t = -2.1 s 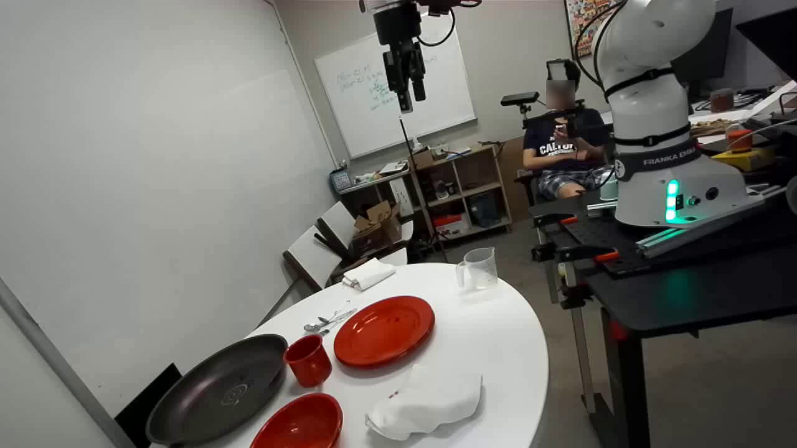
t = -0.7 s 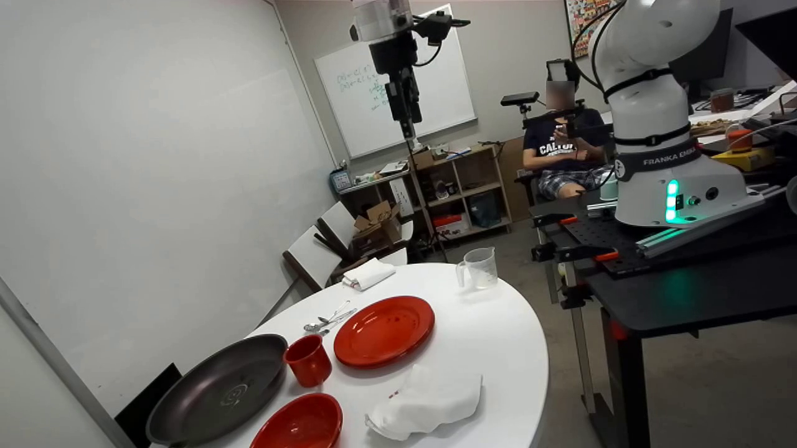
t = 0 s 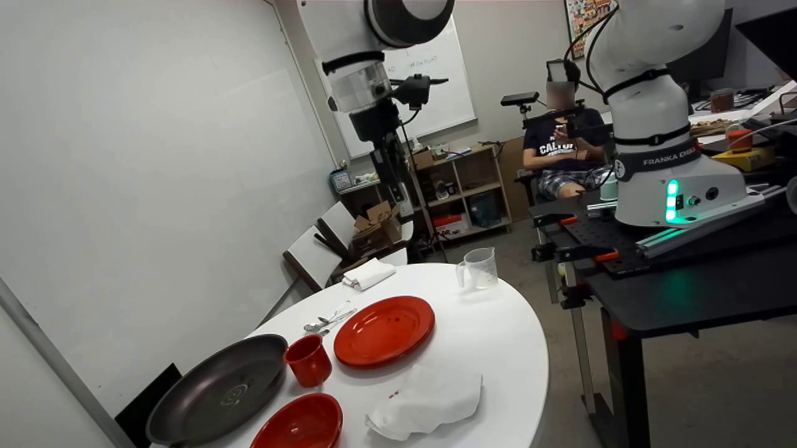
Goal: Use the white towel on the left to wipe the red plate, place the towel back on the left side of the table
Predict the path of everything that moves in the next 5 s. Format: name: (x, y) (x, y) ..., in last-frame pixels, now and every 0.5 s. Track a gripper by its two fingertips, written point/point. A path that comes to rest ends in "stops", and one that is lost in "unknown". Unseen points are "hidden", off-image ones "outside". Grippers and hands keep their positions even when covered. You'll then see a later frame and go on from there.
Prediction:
gripper: (404, 182)/(400, 202) (402, 230)/(402, 259) (402, 268)/(400, 303) (403, 295)/(393, 331) (425, 320)/(416, 361) (451, 334)/(448, 379) (447, 357)/(445, 405) (443, 404)/outside (422, 411)/outside (393, 399)/outside (385, 386)/(377, 431)

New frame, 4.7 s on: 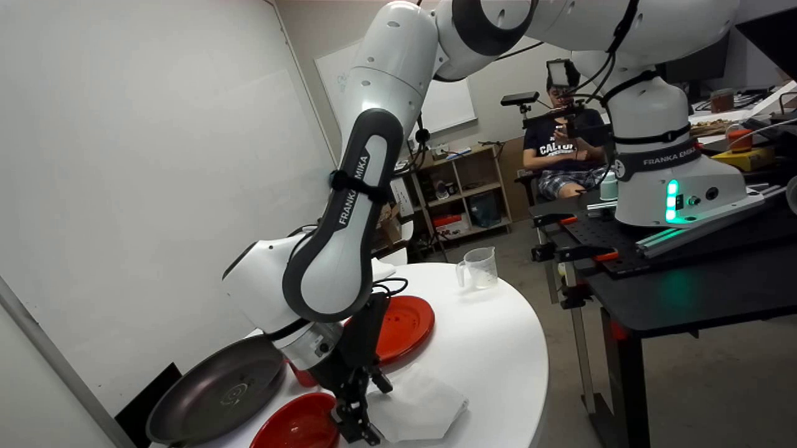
white towel: (415, 407) (415, 408) (409, 405) (404, 401) (388, 332) (371, 259) (358, 198) (376, 219) (396, 250) (404, 274) (401, 284)
gripper: (387, 392)/(379, 440) (386, 390)/(379, 428) (385, 399)/(383, 411) (381, 396)/(381, 399) (363, 313)/(362, 315) (333, 217)/(332, 219) (346, 179)/(344, 181) (366, 202)/(364, 203) (385, 234)/(384, 236) (391, 260)/(390, 262) (386, 268)/(385, 269)

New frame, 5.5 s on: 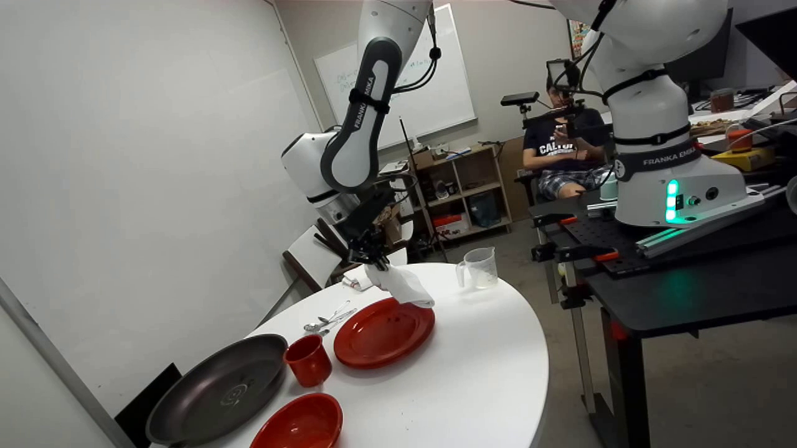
white towel: (400, 285) (400, 293) (401, 301) (401, 309) (397, 317) (389, 320) (382, 324) (382, 321) (393, 311) (397, 317) (400, 325)
gripper: (385, 268)/(384, 270) (387, 268)/(386, 270) (384, 280)/(382, 282) (384, 294)/(382, 295) (385, 306)/(383, 308) (379, 313)/(377, 314) (362, 323)/(360, 324) (367, 319)/(365, 320) (382, 303)/(380, 304) (387, 314)/(385, 315) (386, 326)/(384, 327)

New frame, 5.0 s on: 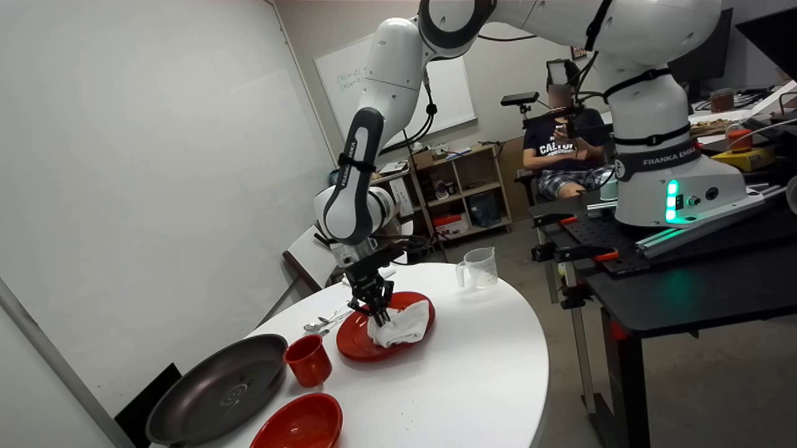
white towel: (400, 325) (389, 329) (386, 323) (385, 316) (399, 320) (410, 325) (410, 327) (416, 317) (415, 306) (398, 305) (374, 311)
gripper: (386, 326)/(384, 327) (376, 331)/(374, 332) (362, 329)/(360, 330) (371, 315)/(370, 316) (389, 316)/(387, 317) (395, 325)/(393, 327) (393, 327)/(391, 328) (405, 319)/(404, 320) (404, 307)/(403, 309) (387, 304)/(386, 306) (359, 316)/(358, 318)

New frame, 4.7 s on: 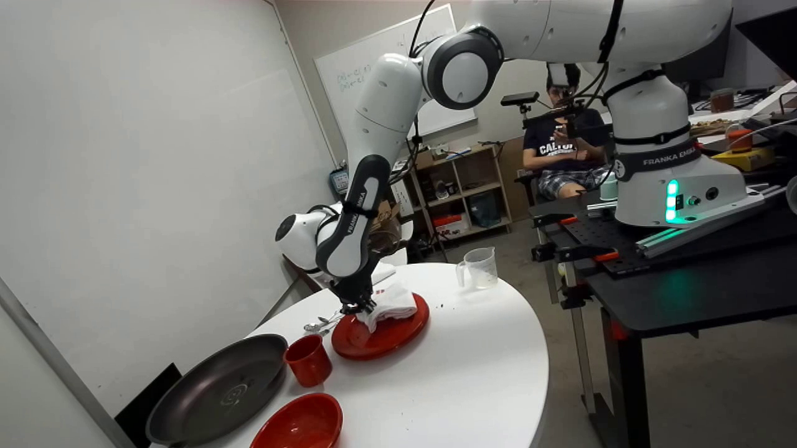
white towel: (387, 306) (371, 314) (371, 320) (381, 324) (391, 327) (398, 318) (392, 322) (393, 331) (407, 330) (412, 326) (405, 330)
gripper: (373, 309)/(372, 310) (356, 319)/(355, 321) (359, 327)/(358, 328) (367, 330)/(365, 331) (377, 333)/(376, 335) (386, 324)/(385, 325) (378, 325)/(377, 327) (378, 337)/(376, 338) (393, 327)/(392, 328) (399, 320)/(397, 321) (394, 338)/(392, 340)

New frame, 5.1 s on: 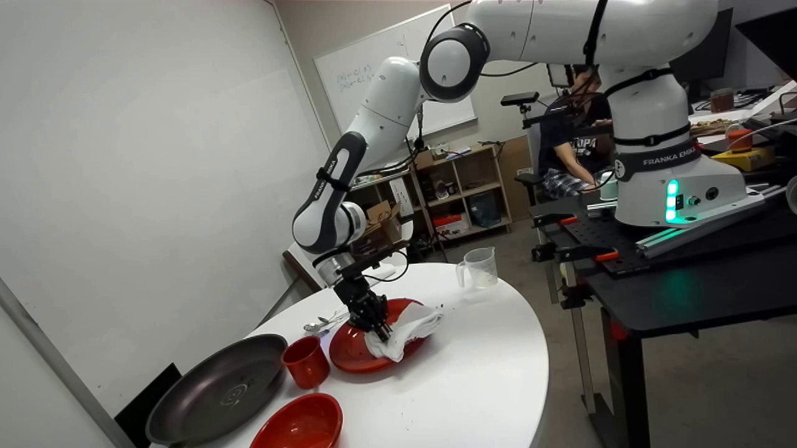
white towel: (403, 331) (381, 334) (365, 329) (381, 327) (394, 327) (390, 332) (389, 329) (388, 329) (385, 333) (395, 343) (420, 358)
gripper: (392, 340)/(391, 341) (367, 341)/(365, 343) (350, 334)/(349, 335) (365, 329)/(363, 331) (381, 330)/(379, 331) (376, 334)/(374, 335) (375, 322)/(373, 323) (371, 312)/(369, 314) (370, 312)/(369, 313) (378, 325)/(378, 327) (413, 345)/(413, 347)

